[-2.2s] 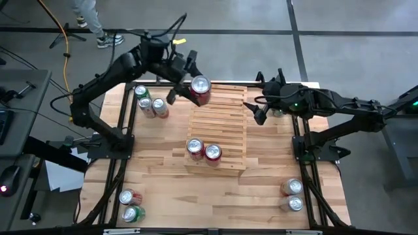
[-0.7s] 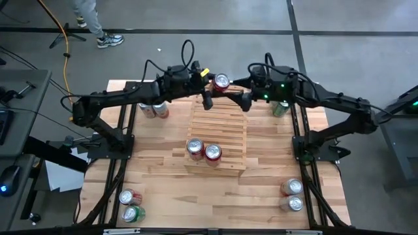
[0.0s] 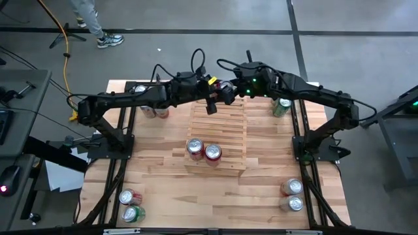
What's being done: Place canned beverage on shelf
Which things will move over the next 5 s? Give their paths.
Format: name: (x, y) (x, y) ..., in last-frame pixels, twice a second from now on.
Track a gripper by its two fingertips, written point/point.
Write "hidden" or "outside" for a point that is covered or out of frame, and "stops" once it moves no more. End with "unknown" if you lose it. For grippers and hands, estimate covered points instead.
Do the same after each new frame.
red soda can: (224, 89) (224, 89) (226, 91) (238, 111) (241, 140) (237, 153) stops
robot's left gripper: (224, 82)/(226, 91) (224, 82)/(226, 91) (223, 80)/(226, 91) (200, 60)/(205, 73) (190, 62)/(192, 73) (198, 69)/(199, 80) (198, 71)/(199, 81) (197, 70)/(199, 79) (197, 68)/(199, 77) (191, 90)/(190, 98) (172, 116)/(172, 117)
robot's right gripper: (216, 90)/(227, 83) (218, 88)/(227, 83) (222, 90)/(231, 84) (237, 112)/(243, 104) (242, 144)/(241, 132) (235, 158)/(236, 144) (232, 157)/(234, 145) (233, 159)/(232, 143) (233, 156)/(231, 138) (244, 146)/(243, 130) (260, 151)/(260, 150)

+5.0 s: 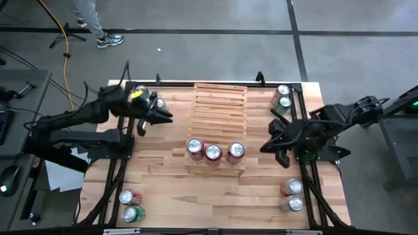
robot's right gripper: (260, 151)/(260, 150) (243, 164)/(243, 164) (239, 161)/(239, 161) (238, 171)/(238, 171) (222, 166)/(222, 166) (213, 164)/(213, 164) (212, 157)/(212, 157) (215, 157)/(215, 157) (245, 135)/(245, 135) (262, 123)/(262, 123) (261, 118)/(261, 118)

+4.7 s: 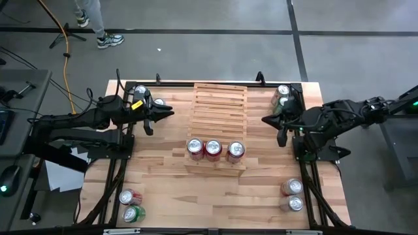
green soda can: (281, 107) (281, 107) (281, 107) (281, 107) (281, 107) (281, 107) (275, 104) (257, 114) (237, 127) (229, 132) (228, 132)
robot's right gripper: (262, 119)/(262, 119) (261, 118)/(261, 118) (264, 108)/(268, 104) (277, 100)/(293, 98) (277, 102)/(293, 103) (276, 103)/(288, 104) (270, 101)/(279, 95) (256, 114)/(258, 101) (234, 128)/(234, 114) (227, 136)/(226, 122) (225, 136)/(225, 120)

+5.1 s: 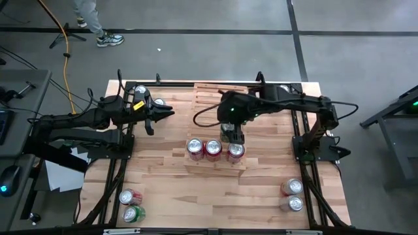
green soda can: (228, 132) (228, 132) (228, 132) (227, 133) (223, 136) (222, 136) (221, 136) (221, 136) (219, 136) (214, 134) (209, 132)
robot's right gripper: (223, 135)/(223, 118) (239, 126)/(239, 112) (242, 123)/(242, 122) (234, 124)/(234, 124) (227, 129)/(227, 129) (229, 121)/(229, 121) (242, 131)/(242, 131) (234, 133)/(234, 133) (230, 134)/(230, 134) (222, 135)/(222, 135) (216, 135)/(216, 135)

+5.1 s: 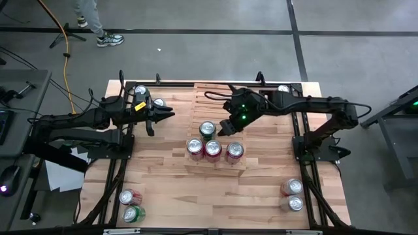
green soda can: (208, 132) (206, 132) (203, 133) (200, 134) stops
robot's left gripper: (173, 110)/(173, 110) (173, 110)/(173, 110) (173, 110)/(173, 110) (174, 110)/(174, 110) (174, 111)/(174, 111) (173, 108)/(173, 108) (173, 108)/(173, 108) (172, 108)/(172, 108) (165, 105)/(165, 105) stops
robot's right gripper: (219, 134)/(219, 134) (219, 127)/(219, 127) (212, 127)/(212, 127) (210, 129)/(210, 129) (234, 133)/(234, 133) (247, 156)/(247, 156) (243, 152)/(243, 152) (246, 152)/(246, 152) (257, 119)/(257, 119) (245, 104)/(245, 104) (247, 119)/(247, 119)

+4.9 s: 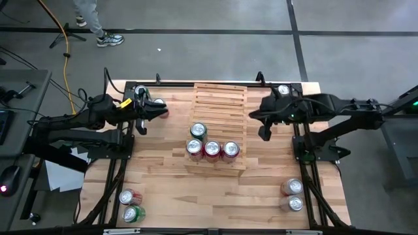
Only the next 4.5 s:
robot's left gripper: (167, 106)/(167, 106) (168, 106)/(168, 107) (169, 95)/(171, 98) (158, 84)/(167, 88) (140, 83)/(152, 81) (128, 87)/(140, 83) (132, 92)/(144, 87) (135, 96)/(145, 91) (136, 98)/(145, 94) (133, 94)/(141, 90)
robot's right gripper: (249, 115)/(249, 115) (239, 117)/(239, 117) (239, 112)/(239, 112) (240, 108)/(240, 108) stops

